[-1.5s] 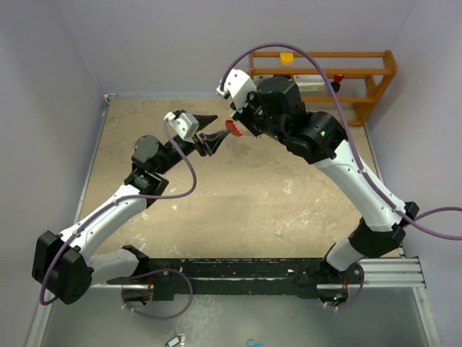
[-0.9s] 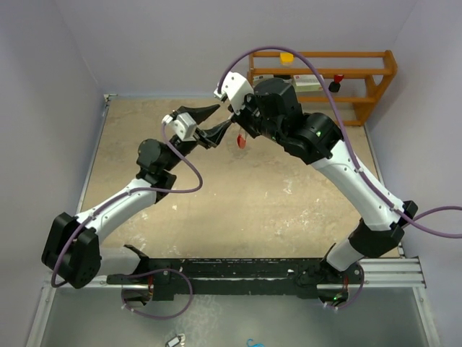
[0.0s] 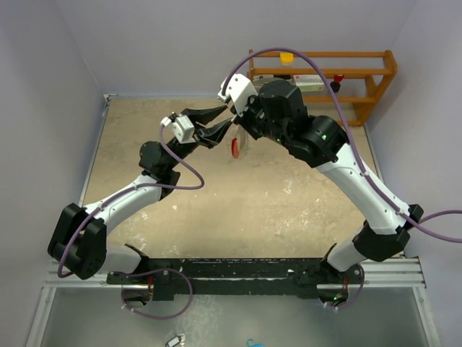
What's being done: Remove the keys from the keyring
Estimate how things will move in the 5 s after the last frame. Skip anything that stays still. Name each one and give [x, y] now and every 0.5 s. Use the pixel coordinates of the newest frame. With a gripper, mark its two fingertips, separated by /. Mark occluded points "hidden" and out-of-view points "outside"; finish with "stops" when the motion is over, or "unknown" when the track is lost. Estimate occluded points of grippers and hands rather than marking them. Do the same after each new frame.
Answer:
robot's left gripper: [228, 107]/[235, 116] [232, 110]/[238, 118] [236, 111]/[240, 118] [239, 111]/[242, 117] [238, 111]/[239, 112] [223, 108]/[224, 109] [226, 106]/[237, 122] [228, 111]/[233, 118] [233, 112]/[239, 123] [238, 110]/[243, 119] [242, 113]/[245, 119]

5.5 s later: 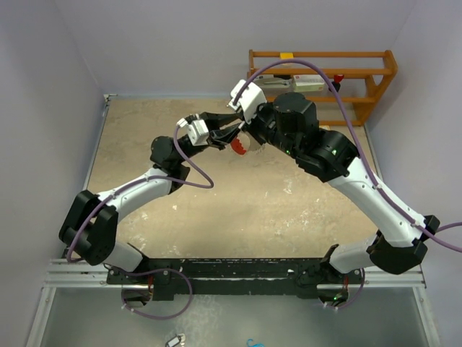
metal keyring holder with red handle: [246, 140] [240, 139] [237, 142] [234, 145] [231, 142] [230, 135] [229, 131] [227, 128] [224, 127] [222, 133] [218, 137]
robot's left gripper: [246, 114]/[249, 121] [248, 115]/[249, 116] [238, 113]/[239, 114] [237, 116]/[237, 118] [233, 113]/[234, 115] [228, 110]/[229, 111] [224, 106]/[225, 107] [221, 104]/[222, 105] [217, 102]/[218, 103] [214, 101]/[216, 102] [210, 104]/[214, 108]
robot's right gripper: [244, 117]/[244, 116] [248, 115]/[248, 115] [245, 115]/[245, 115] [244, 118]/[245, 117] [244, 117]/[245, 116] [242, 118]/[243, 118] [238, 117]/[239, 116] [230, 119]/[230, 119] [223, 120]/[223, 119] stops

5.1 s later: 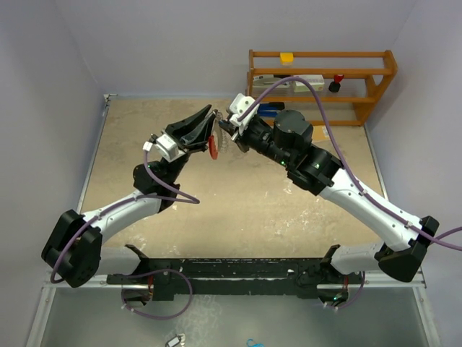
metal keyring holder with red handle: [217, 138] [216, 137] [221, 141] [222, 136] [217, 129] [210, 139] [201, 133] [191, 133] [191, 132] [197, 132] [215, 138]
key with blue tag: [223, 124] [222, 125] [221, 124] [221, 124] [219, 122] [217, 123] [208, 120] [201, 119] [204, 121] [205, 121] [207, 125]
robot's left gripper: [210, 105]/[215, 108] [211, 108]/[212, 109] [216, 109]/[217, 110] [215, 106]/[216, 107] [209, 104]/[211, 105] [205, 105]/[206, 106] [200, 103]/[201, 104] [191, 100]/[193, 101] [192, 99]/[193, 100] [192, 98]/[193, 99] [197, 100]/[198, 101]
robot's right gripper: [220, 123]/[221, 122] [220, 124]/[220, 123] [219, 124]/[219, 124] [218, 123]/[218, 122] [217, 121]/[218, 121] [215, 121]/[215, 121] [205, 121]/[205, 120] [194, 120]/[194, 120] [198, 120]/[198, 119] [200, 121]/[200, 121] [201, 124]/[201, 124]

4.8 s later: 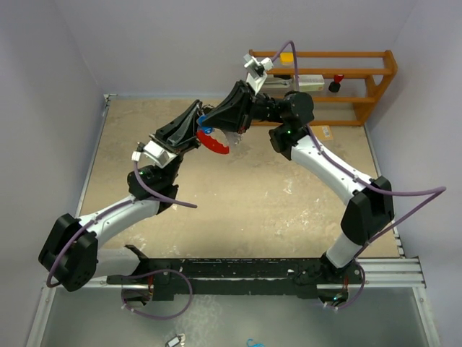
metal keyring holder with red handle: [219, 136] [208, 142] [210, 142] [213, 142] [216, 141] [219, 140] [216, 139] [214, 139] [207, 137] [209, 139] [207, 142]
key with blue tag: [205, 124] [211, 127] [213, 126] [216, 125] [219, 126] [221, 127] [225, 128] [224, 128] [219, 128] [216, 128] [220, 130]
robot's left gripper: [197, 99]/[199, 100] [195, 109]/[197, 110] [200, 112]/[201, 113] [200, 110]/[206, 114] [206, 107]/[210, 110] [210, 109]/[211, 111] [209, 111]/[210, 112] [210, 111]/[211, 112] [207, 109]/[208, 110] [204, 108]/[206, 109] [201, 114]/[203, 115]
robot's right gripper: [200, 124]/[200, 124] [207, 126]/[207, 126] [210, 123]/[210, 123] [211, 123]/[211, 122] [213, 123]/[213, 123] [219, 122]/[219, 122] [223, 123]/[223, 122] [223, 124]/[223, 124] [213, 126]/[213, 125] [213, 125]/[213, 125] [216, 127]/[216, 126]

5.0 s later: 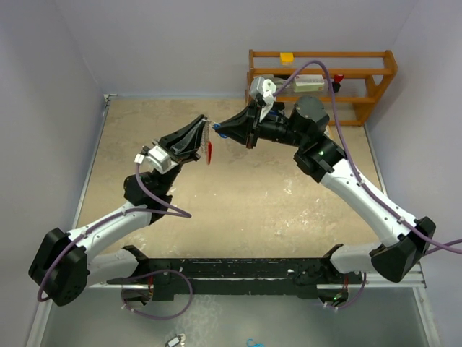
metal keyring holder with red handle: [206, 142] [209, 144] [213, 145] [217, 141] [222, 137] [228, 136] [234, 135] [239, 131] [233, 148] [244, 168] [238, 166]
key with blue tag: [220, 130] [223, 129] [223, 127] [226, 119] [229, 111] [233, 106] [235, 104] [240, 104] [241, 122] [243, 138] [244, 139]
robot's left gripper: [202, 114]/[203, 115] [205, 115]/[206, 116] [206, 118]/[207, 119] [207, 117]/[208, 118] [214, 108]/[216, 109] [228, 108]/[229, 110] [237, 110]/[238, 111] [214, 110]/[226, 133] [203, 89]/[214, 100] [203, 91]/[218, 109] [220, 110]/[228, 132]
robot's right gripper: [217, 126]/[217, 126] [220, 126]/[220, 125] [221, 124]/[221, 124] [222, 122]/[223, 122] [226, 107]/[226, 107] [229, 105]/[230, 105] [231, 104]/[231, 104] [238, 99]/[238, 98] [239, 121]/[240, 121] [240, 136]/[240, 135] [241, 140]/[241, 140]

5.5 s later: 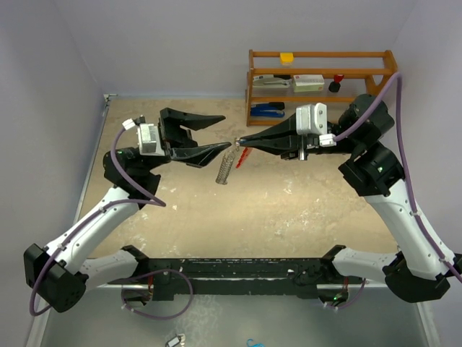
metal keyring holder with red handle: [232, 164] [232, 167] [239, 167] [242, 167] [242, 168] [241, 166] [239, 163] [236, 161] [237, 159] stops
key with blue tag: [244, 140] [243, 140] [243, 140] [243, 140] [242, 139] [241, 137] [239, 135] [237, 132] stops
robot's left gripper: [224, 117]/[229, 140] [222, 119]/[227, 141] [228, 119]/[231, 138] [229, 121]/[230, 139] [231, 123]/[232, 139] [234, 124]/[234, 137] [234, 125]/[233, 137] [232, 132]/[232, 133] [234, 129]/[234, 131] stops
robot's right gripper: [241, 139]/[241, 139] [240, 139]/[240, 138] [240, 139]/[240, 138] [239, 138]/[239, 137] [239, 137]/[239, 137] [239, 136]/[239, 136] [236, 134]/[236, 133] [234, 131]/[234, 130] stops

